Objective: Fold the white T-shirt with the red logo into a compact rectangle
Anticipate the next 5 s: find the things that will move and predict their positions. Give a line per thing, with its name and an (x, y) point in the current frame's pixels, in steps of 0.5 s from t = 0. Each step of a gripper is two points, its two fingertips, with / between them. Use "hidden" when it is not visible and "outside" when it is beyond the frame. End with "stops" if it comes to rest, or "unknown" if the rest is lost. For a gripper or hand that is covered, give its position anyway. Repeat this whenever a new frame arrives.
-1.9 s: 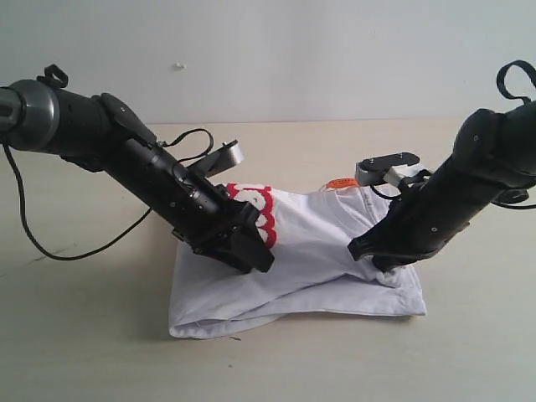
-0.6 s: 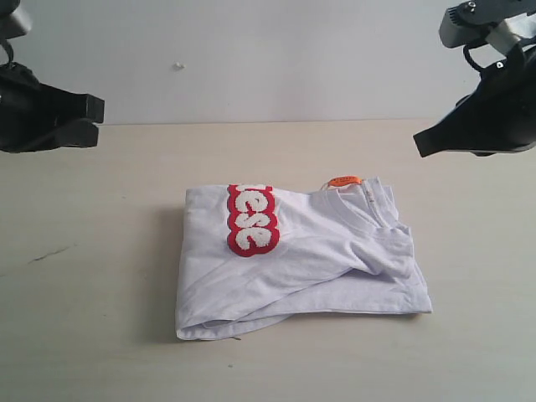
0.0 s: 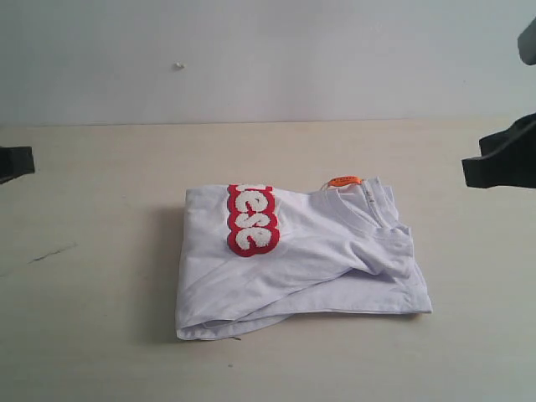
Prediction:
robot's left gripper: (23, 161)/(23, 161) outside outside outside outside outside outside outside outside outside outside
robot's right gripper: (485, 150)/(485, 150) outside outside stops

